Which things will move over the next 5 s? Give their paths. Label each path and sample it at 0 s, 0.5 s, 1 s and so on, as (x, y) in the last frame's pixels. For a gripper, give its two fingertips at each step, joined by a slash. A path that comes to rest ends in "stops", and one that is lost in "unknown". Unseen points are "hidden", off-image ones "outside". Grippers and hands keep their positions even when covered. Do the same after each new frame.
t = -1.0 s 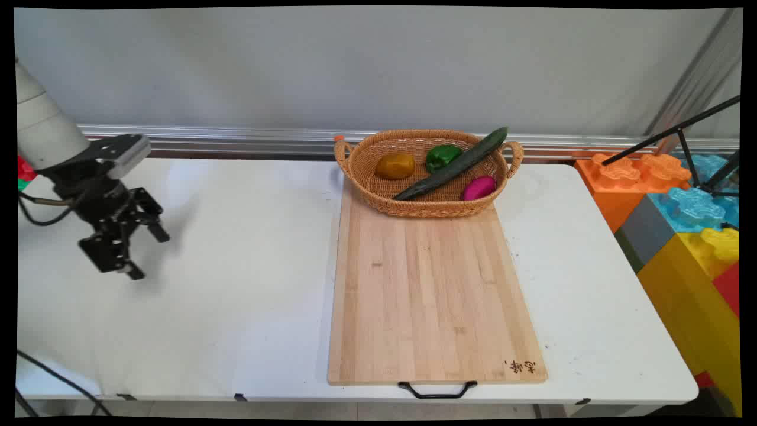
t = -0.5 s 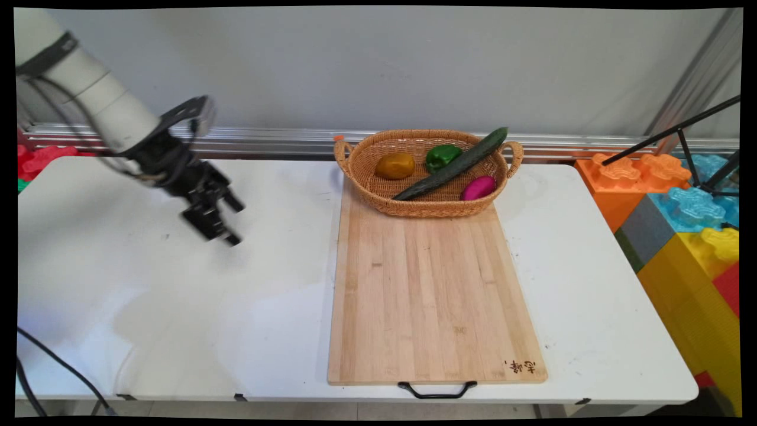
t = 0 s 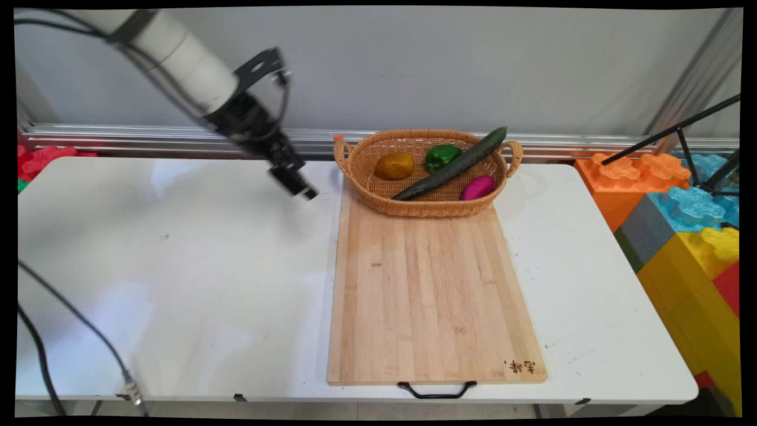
green cucumber: (455, 167) (455, 167) (455, 167) (455, 167) (455, 167) (455, 165) (463, 138) (461, 144) (452, 182) (442, 220) (426, 246)
black robot gripper: (313, 195)/(302, 166) (377, 168)/(365, 150) (438, 169)/(422, 151) (449, 179)/(432, 161) (455, 189)/(439, 167) (450, 181)/(441, 166) (457, 152)/(450, 140) (453, 159)/(447, 146) (438, 197)/(434, 183) (423, 235)/(420, 220) (407, 263)/(404, 245)

